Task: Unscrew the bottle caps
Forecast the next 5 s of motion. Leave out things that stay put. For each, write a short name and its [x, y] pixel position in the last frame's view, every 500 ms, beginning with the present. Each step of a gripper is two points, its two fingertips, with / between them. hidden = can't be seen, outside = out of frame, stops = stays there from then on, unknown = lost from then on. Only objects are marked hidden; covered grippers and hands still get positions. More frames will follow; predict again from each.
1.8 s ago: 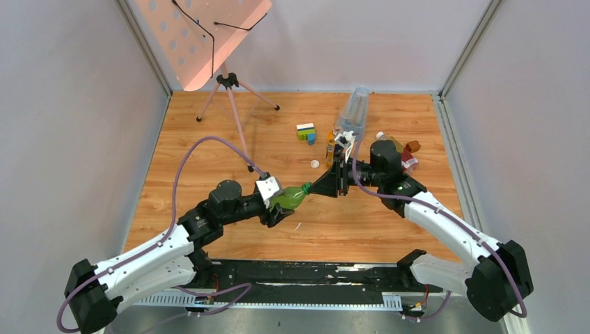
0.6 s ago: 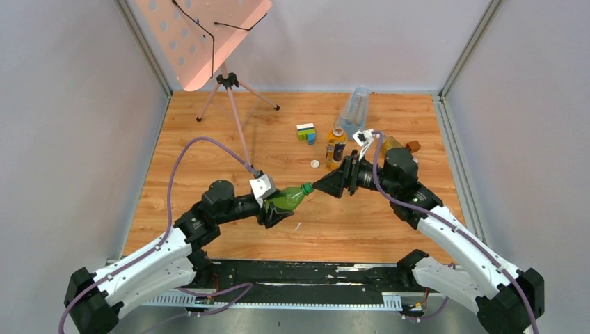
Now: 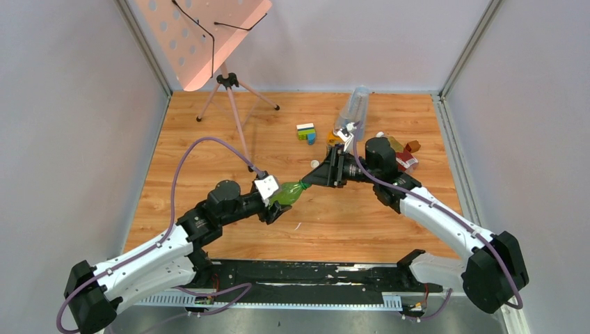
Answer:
green plastic bottle: [288, 194] [289, 197] [295, 207] [298, 214] [296, 204] [294, 199] [292, 198] [291, 199] [290, 201] [290, 202] [272, 195]
green bottle cap: [305, 184] [308, 187] [315, 198] [320, 208] [316, 196] [312, 189] [310, 188] [312, 188] [318, 188] [324, 189] hidden
robot's left gripper: [282, 189]/[291, 206] [284, 191]/[293, 207] [295, 204]/[296, 221] [299, 213]/[296, 229] [294, 202]/[295, 219] [288, 195]/[296, 212] [285, 192]/[293, 209] [284, 190]/[292, 208] [294, 201]/[297, 219] [293, 207]/[293, 225] [260, 183]/[271, 198]
robot's right gripper: [303, 179]/[310, 180] [307, 184]/[309, 182] [316, 202]/[316, 194] [322, 213]/[321, 203] [326, 211]/[329, 184] [317, 179]/[324, 180] [310, 183]/[316, 187] [309, 186]/[312, 186] [319, 202]/[320, 193] [324, 202]/[325, 192] [306, 189]/[310, 184]

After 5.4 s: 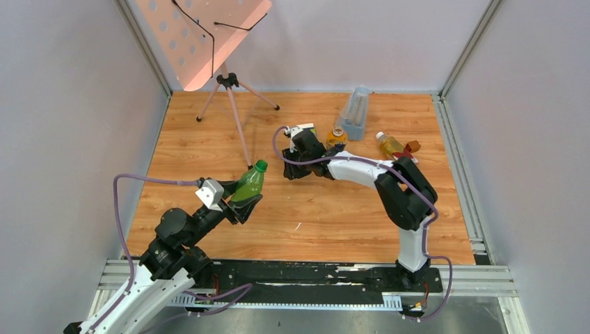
green plastic bottle: [249, 184] [251, 184] [253, 185] [259, 185] [267, 188] [272, 188] [284, 183] [299, 176] [303, 174] stops
robot's left gripper: [248, 180]/[261, 193] [249, 181]/[263, 194] [251, 181]/[264, 194] [257, 181]/[270, 194] [269, 184]/[280, 199] [270, 182]/[285, 202] [253, 177]/[273, 191] stops
robot's right gripper: [287, 174]/[293, 172] [288, 174]/[297, 171] [286, 169]/[299, 165] [294, 160]/[305, 156] [278, 174]/[286, 172] [281, 174]/[286, 171] [302, 162]/[310, 160] [301, 163]/[309, 160] [299, 169]/[311, 165] [310, 159]/[330, 150] [394, 107]/[418, 112]

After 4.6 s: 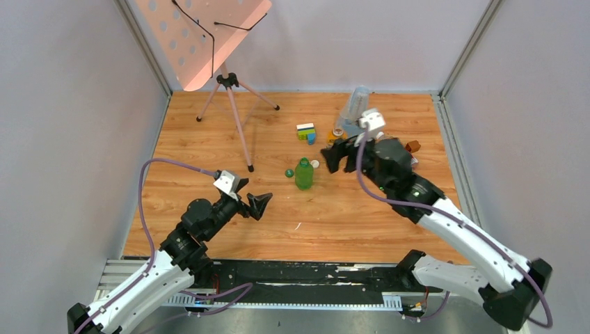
amber drink bottle with red label: [397, 154] [397, 154] [397, 154] [395, 156] [393, 166] [368, 164] [346, 167] [325, 171] [303, 176] [298, 192] [297, 202]
white bottle cap: [380, 136] [380, 136] [380, 136] [375, 138] [376, 143] [359, 129] [343, 134] [328, 142] [313, 150] [317, 175] [321, 192]
robot's left gripper: [249, 180]/[271, 192] [249, 180]/[270, 193] [250, 180]/[271, 194] [250, 181]/[270, 196] [249, 182]/[270, 196] [262, 176]/[280, 191] [300, 173]/[314, 190] [303, 166]/[321, 179] [300, 175]/[313, 187] [287, 193]/[297, 211] [288, 198]/[295, 217]
robot's right gripper: [322, 150]/[345, 142] [395, 109]/[418, 115] [381, 138]/[402, 138] [377, 145]/[394, 145] [377, 151]/[395, 155] [364, 138]/[379, 142] [307, 154]/[322, 154] [295, 151]/[311, 152] [302, 160]/[319, 159] [323, 174]/[331, 173] [321, 190]/[325, 188]

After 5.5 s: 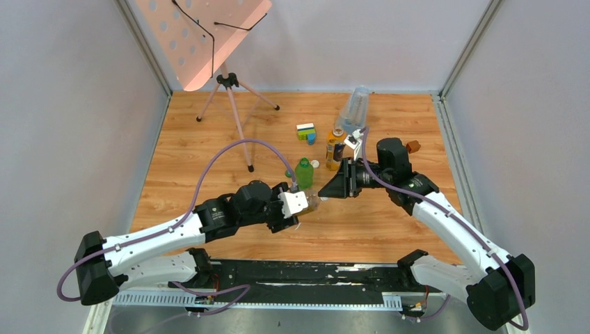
white bottle cap: [323, 195] [322, 193] [322, 196] [322, 200] [323, 205] [316, 186] [315, 186] [318, 191] [323, 207] [315, 193] [315, 186]
robot's left gripper: [290, 199]/[296, 219] [289, 199]/[295, 219] [289, 200]/[295, 220] [294, 214]/[296, 235] [289, 208]/[292, 229] [283, 193]/[290, 213] [284, 192]/[291, 212] [287, 198]/[293, 218] [289, 213]/[290, 234] [280, 200]/[286, 220] [281, 192]/[289, 212]
robot's right gripper: [319, 193]/[323, 192] [319, 195]/[324, 193] [321, 197]/[324, 194] [325, 213]/[323, 202] [328, 209]/[332, 180] [315, 188]/[324, 183] [314, 187]/[320, 186] [318, 198]/[320, 192] [323, 213]/[321, 200] [326, 204]/[331, 176] [314, 178]/[323, 179]

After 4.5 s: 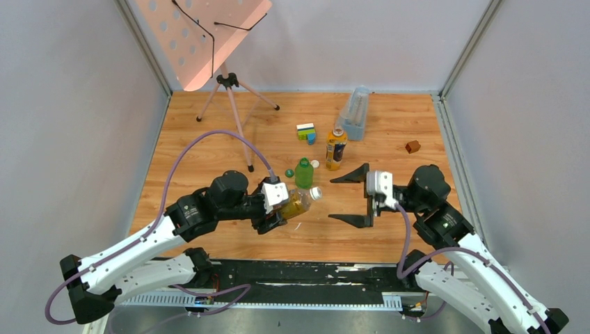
amber drink bottle with red label: [289, 206] [292, 198] [292, 197] [292, 204] [292, 214] [287, 201] [285, 193] [286, 191] [289, 197] [291, 206] [292, 212]
white bottle cap: [315, 193] [315, 186] [314, 185] [319, 194] [323, 208] [313, 191] [308, 179] [311, 178] [315, 184] [320, 195] [322, 203]
robot's left gripper: [281, 201]/[287, 222] [281, 193]/[288, 213] [281, 192]/[289, 212] [286, 199]/[292, 221] [289, 211]/[290, 234] [283, 207]/[287, 228] [273, 187]/[283, 206] [275, 184]/[285, 203] [276, 184]/[286, 204] [280, 191]/[288, 211] [290, 208]/[291, 231]
robot's right gripper: [328, 213]/[329, 181] [314, 178]/[323, 177] [312, 182]/[316, 182] [318, 199]/[319, 190] [325, 215]/[322, 204] [327, 219]/[323, 184] [308, 177]/[319, 171] [308, 174]/[315, 176] [310, 176]/[314, 177] [315, 185]/[316, 181] [329, 210]/[327, 200]

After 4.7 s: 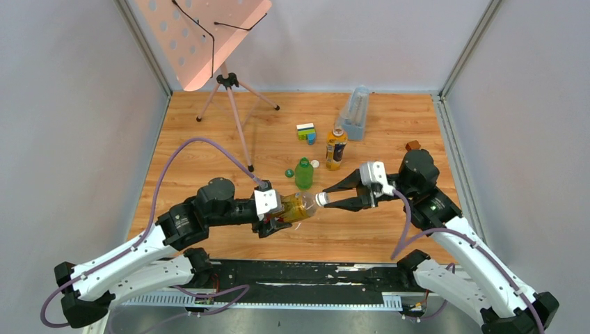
amber drink bottle with red label: [292, 209] [292, 214] [291, 220] [284, 201] [286, 195] [289, 201] [292, 210] [294, 217] [296, 222] [294, 213] [284, 195]
white bottle cap: [322, 198] [323, 205] [323, 212] [311, 187] [311, 181] [317, 190] [324, 203] [328, 211] [330, 215] [327, 232] [320, 253]
robot's left gripper: [287, 201]/[292, 223] [292, 213]/[291, 236] [288, 216]/[288, 238] [273, 194]/[282, 213] [278, 189]/[286, 209] [278, 188]/[286, 209] [286, 199]/[290, 222] [290, 211]/[290, 234] [294, 216]/[291, 238] [295, 221]/[290, 239] [271, 192]/[281, 208]
robot's right gripper: [324, 202]/[323, 192] [331, 214]/[329, 204] [335, 218]/[329, 192] [323, 190]/[331, 163] [312, 176]/[320, 176] [312, 178]/[313, 178] [323, 202]/[322, 193] [331, 217]/[329, 207] [335, 219]/[333, 208] [341, 221]/[341, 220] [330, 199]/[333, 189]

